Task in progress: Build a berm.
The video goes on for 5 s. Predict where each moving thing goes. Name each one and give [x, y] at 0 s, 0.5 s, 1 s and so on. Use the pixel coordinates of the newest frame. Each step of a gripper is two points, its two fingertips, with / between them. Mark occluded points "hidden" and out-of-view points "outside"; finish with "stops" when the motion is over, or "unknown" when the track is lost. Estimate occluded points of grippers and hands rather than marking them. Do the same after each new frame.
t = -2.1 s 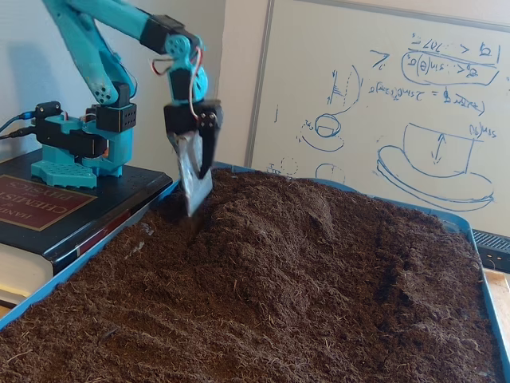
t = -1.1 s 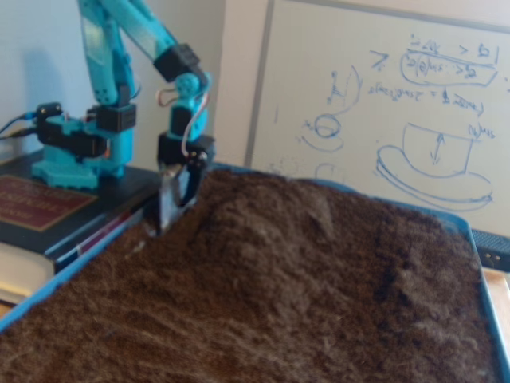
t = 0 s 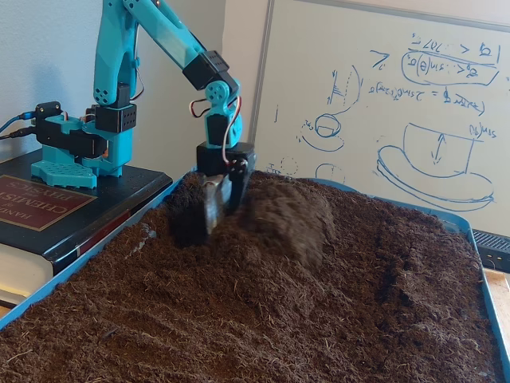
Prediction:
metal scoop blade: [218, 206] [233, 190] [213, 162] [213, 182] [214, 201] [223, 184] [232, 167] [229, 146] [176, 169] [145, 210] [149, 221]
brown soil mound: [275, 240] [283, 240] stops
black robot gripper: [230, 214]/[219, 211] [245, 203]/[236, 199] [219, 170]/[211, 168] [222, 189]/[214, 186] [226, 207]/[217, 204] [233, 191]/[224, 188] [240, 174]/[232, 172] [235, 155]/[227, 153] [183, 178]/[175, 175] [158, 219]/[148, 216] [166, 233]/[154, 230]

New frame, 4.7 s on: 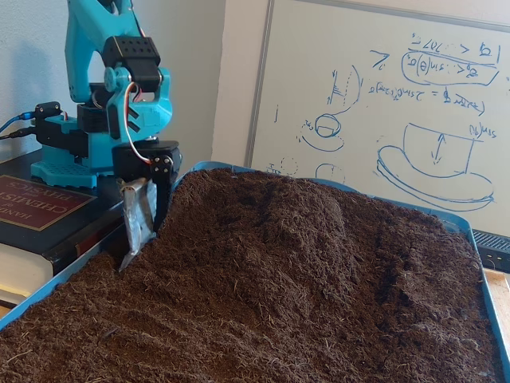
metal scoop blade: [139, 220] [156, 222] [173, 224] [190, 219] [196, 219] [210, 211] [236, 189] [265, 157] [259, 138] [224, 152] [195, 170]
black robot gripper: [155, 231]/[143, 228] [173, 234]/[162, 231] [191, 237]/[180, 234] [208, 233]/[197, 229] [215, 230]/[203, 227] [231, 222]/[218, 219] [256, 197]/[244, 197] [278, 159]/[271, 162] [271, 136]/[264, 142] [237, 151]/[229, 156] [207, 171]/[199, 174]

